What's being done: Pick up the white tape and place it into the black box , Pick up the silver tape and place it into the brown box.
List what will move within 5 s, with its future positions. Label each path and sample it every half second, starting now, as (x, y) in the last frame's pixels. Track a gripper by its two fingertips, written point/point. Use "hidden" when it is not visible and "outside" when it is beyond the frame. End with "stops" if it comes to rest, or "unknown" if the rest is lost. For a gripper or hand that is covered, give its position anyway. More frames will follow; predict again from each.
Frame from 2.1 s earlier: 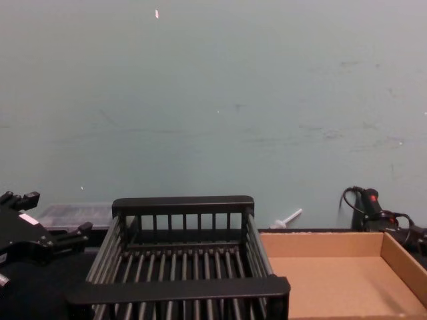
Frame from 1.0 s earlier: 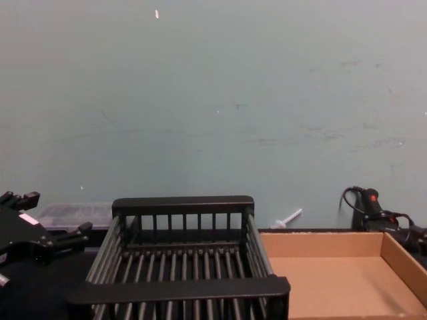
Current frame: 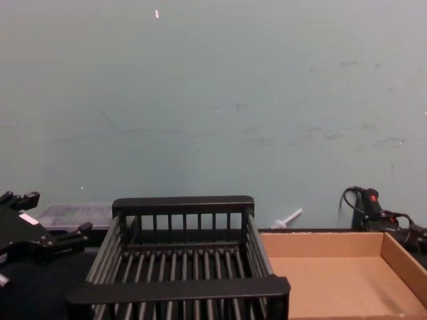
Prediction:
robot's right gripper: (413, 224)/outside (415, 228)/outside (415, 243)/outside (415, 289)/outside outside outside outside outside outside outside outside

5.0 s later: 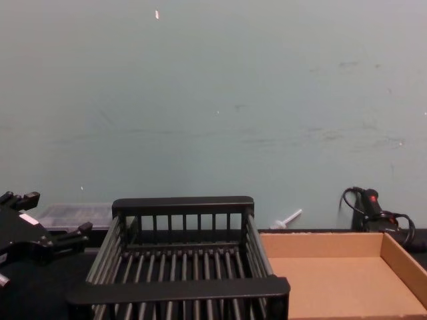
white tape roll: hidden hidden hidden (414, 307) (394, 245) (345, 187) (279, 171) (226, 179) (206, 206) (200, 227) (202, 237)
robot's right gripper: outside outside outside outside (422, 222)/(426, 219) (364, 161)/(368, 159) (296, 145)/(300, 143) (244, 155)/(248, 152) (225, 183)/(229, 180) (219, 202)/(223, 199) (220, 207)/(224, 205)

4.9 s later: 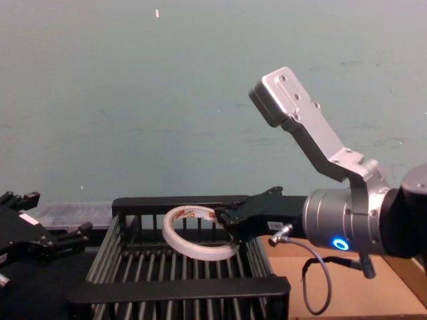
white tape roll: (201, 233) (209, 257) (218, 282) stops
robot's right gripper: (220, 208)/(224, 205) (218, 208)/(225, 203) (207, 213)/(232, 197) (199, 218)/(240, 193) (202, 218)/(242, 192) (236, 198)/(278, 177) (293, 200)/(336, 180) (325, 264)/(368, 238) outside/(366, 302) outside outside

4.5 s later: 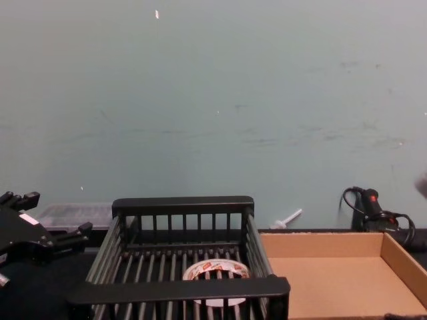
silver tape roll: hidden hidden hidden hidden hidden hidden hidden (356, 319) (352, 292) (347, 259) (337, 255)
robot's right gripper: outside outside outside outside outside outside outside (354, 316)/(361, 310) (376, 250)/(383, 247) (364, 221)/(371, 219) (346, 236)/(354, 234)

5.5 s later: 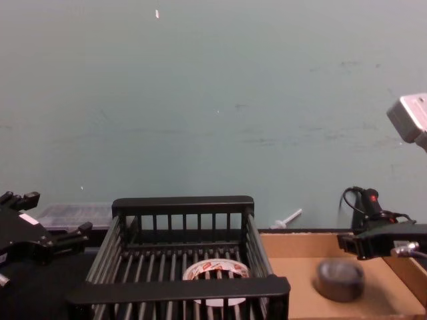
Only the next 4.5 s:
robot's right gripper: (344, 235)/(355, 232) (333, 238)/(363, 230) (327, 239)/(371, 228) (330, 227)/(375, 216) (353, 190)/(404, 177) (368, 203)/(422, 187) (369, 210)/(423, 194) stops

